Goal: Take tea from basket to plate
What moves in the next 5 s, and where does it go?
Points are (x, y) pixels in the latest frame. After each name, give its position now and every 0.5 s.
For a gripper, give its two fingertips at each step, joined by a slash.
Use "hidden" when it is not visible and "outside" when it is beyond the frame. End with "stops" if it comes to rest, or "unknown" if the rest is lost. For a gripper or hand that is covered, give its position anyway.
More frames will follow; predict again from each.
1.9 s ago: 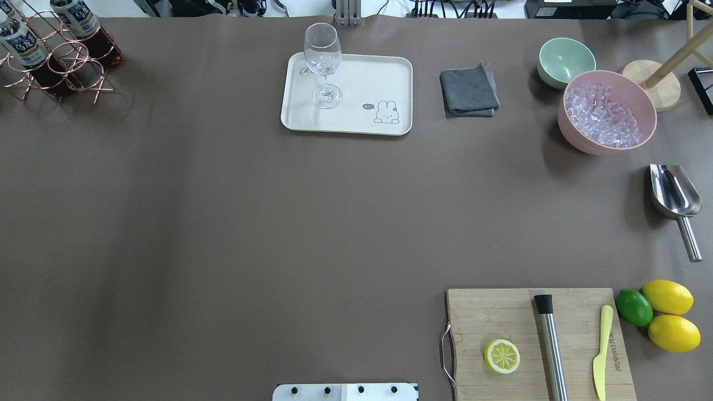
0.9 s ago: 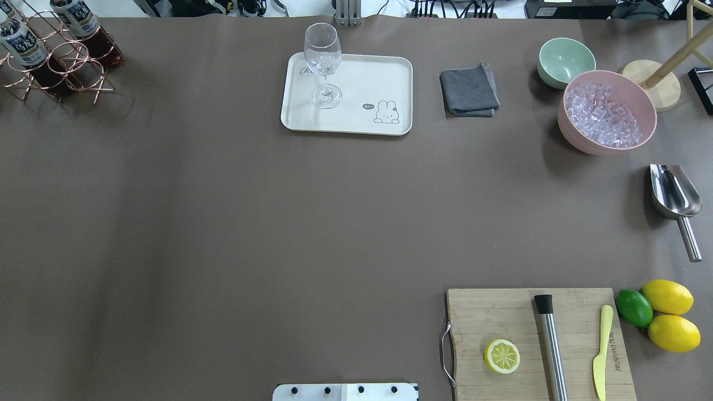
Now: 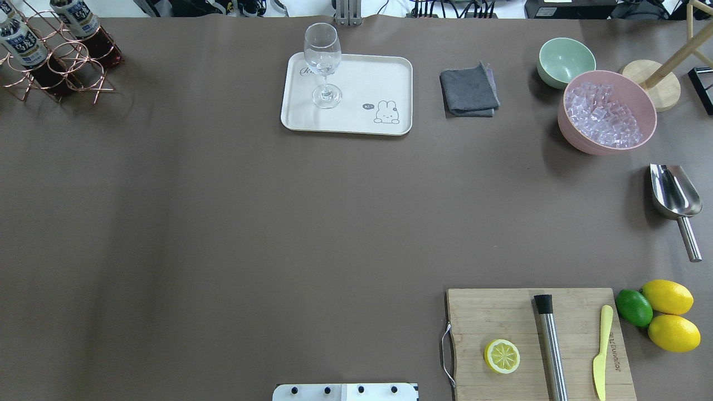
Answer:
robot's right gripper: outside outside outside (696, 146)/outside (591, 140)/(611, 116) (528, 162)/(534, 124) (502, 155)/(504, 112) (488, 166)/(493, 123) (474, 164)/(480, 119) (441, 153)/(447, 106) (433, 163)/(438, 117)

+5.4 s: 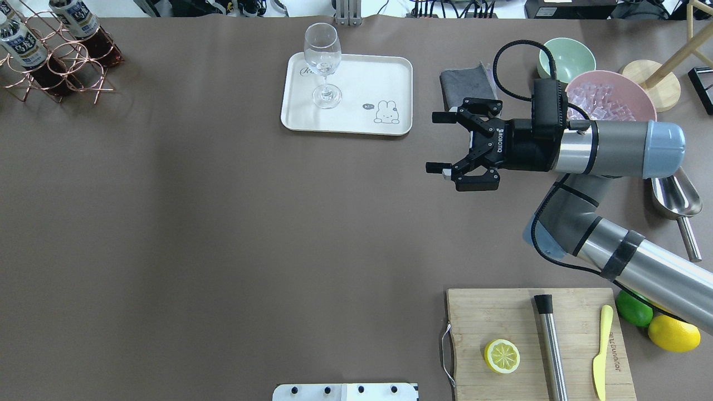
copper wire basket: (47, 56) (61, 62) (76, 69) (118, 97) (230, 178) (301, 226) (325, 216) (334, 221) (336, 226) stops
tea bottle: (85, 26) (105, 32) (126, 38) (172, 66) (283, 148) (352, 197) (374, 183) (384, 191) (388, 198) stops
tea bottle: (32, 53) (47, 62) (61, 71) (105, 102) (223, 189) (297, 240) (323, 228) (333, 234) (336, 241) stops
tea bottle: (11, 23) (22, 27) (33, 30) (72, 58) (183, 146) (252, 198) (275, 185) (287, 193) (292, 202) stops
robot's left gripper: outside outside outside (126, 60)/(126, 44) (243, 147)/(243, 131) (291, 172)/(290, 157) (319, 178)/(318, 164) (334, 186)/(333, 171) stops
robot's right gripper: (428, 164)/(432, 118) (417, 164)/(422, 116) (413, 167)/(417, 120) (412, 168)/(416, 121) (410, 170)/(414, 123) (410, 170)/(414, 123) (409, 171)/(414, 124) (401, 192)/(403, 144) (402, 196)/(404, 146) (397, 203)/(400, 154) (386, 202)/(391, 155)

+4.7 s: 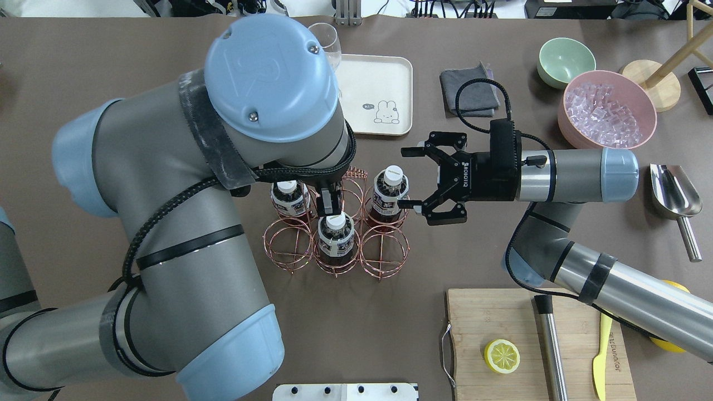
copper wire basket: (336, 226) (336, 226) (336, 226) (336, 226) (336, 226) (337, 223) (337, 219) (337, 218) (321, 196) (248, 159) (156, 119)
tea bottle: (388, 196) (388, 196) (388, 196) (387, 202) (389, 197) (390, 180) (395, 149) (416, 86) (437, 12) (423, 22) (407, 45)
tea bottle: (336, 241) (336, 241) (336, 241) (336, 241) (335, 238) (337, 234) (337, 230) (337, 233) (315, 211) (242, 172) (147, 130)
tea bottle: (292, 202) (292, 201) (291, 200) (291, 199) (291, 199) (288, 199) (285, 197) (286, 197) (269, 180) (193, 144) (102, 100)
robot's left gripper: (334, 185)/(333, 171) (334, 184)/(332, 170) (333, 184)/(332, 169) (330, 184)/(329, 170) (329, 185)/(328, 170) (328, 184)/(327, 169) (327, 182)/(325, 168) (323, 175)/(322, 161) (282, 148)/(280, 133) (132, 76)/(131, 62) (8, 13)/(8, 1)
robot's right gripper: (393, 203)/(396, 155) (382, 203)/(387, 156) (376, 204)/(380, 163) (373, 191)/(375, 174) (377, 177)/(379, 159) (383, 145)/(386, 127) (402, 82)/(406, 65) outside outside outside (382, 16)/(394, 8)

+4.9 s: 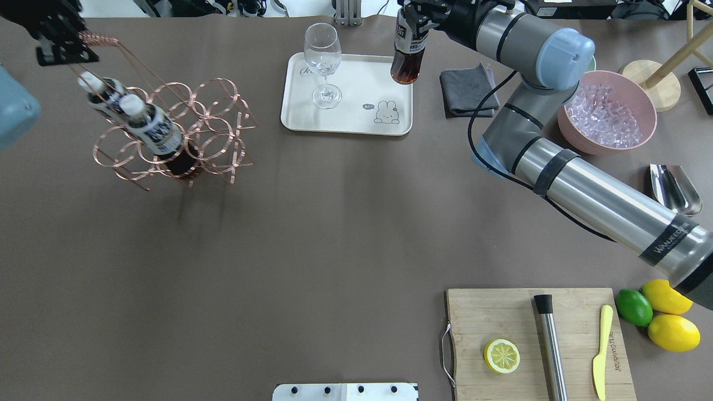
copper wire basket: (172, 126) (110, 98) (45, 62) (60, 63) stops
tea bottle: (410, 41) (399, 57) (386, 76) stops
tea bottle: (163, 138) (100, 106) (22, 64) (35, 67) stops
tea bottle: (118, 108) (52, 76) hidden (7, 37) stops
robot's left gripper: (31, 26)/(31, 14) outside outside outside outside outside outside outside outside outside outside
robot's right gripper: (387, 9)/(398, 1) (375, 29)/(387, 21) (372, 37)/(384, 29) (371, 40)/(383, 32) (366, 47)/(394, 27) (386, 12)/outside (412, 2)/outside (451, 38)/(476, 20) (514, 68)/(541, 65) (574, 115)/(608, 132) (640, 181)/(679, 205)

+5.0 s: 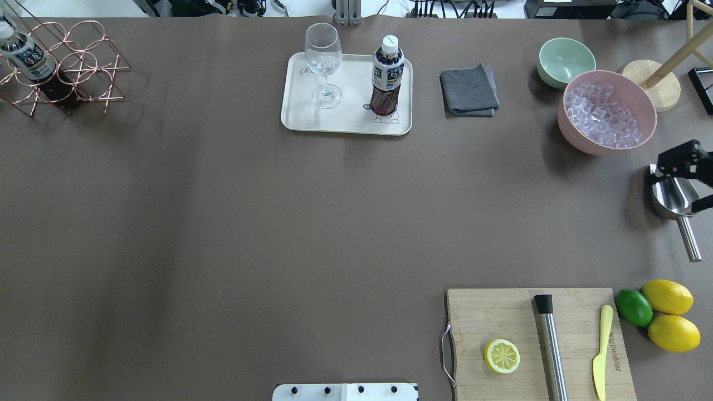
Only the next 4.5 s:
robot's right gripper: (641, 182)/(680, 206) outside outside outside outside stops

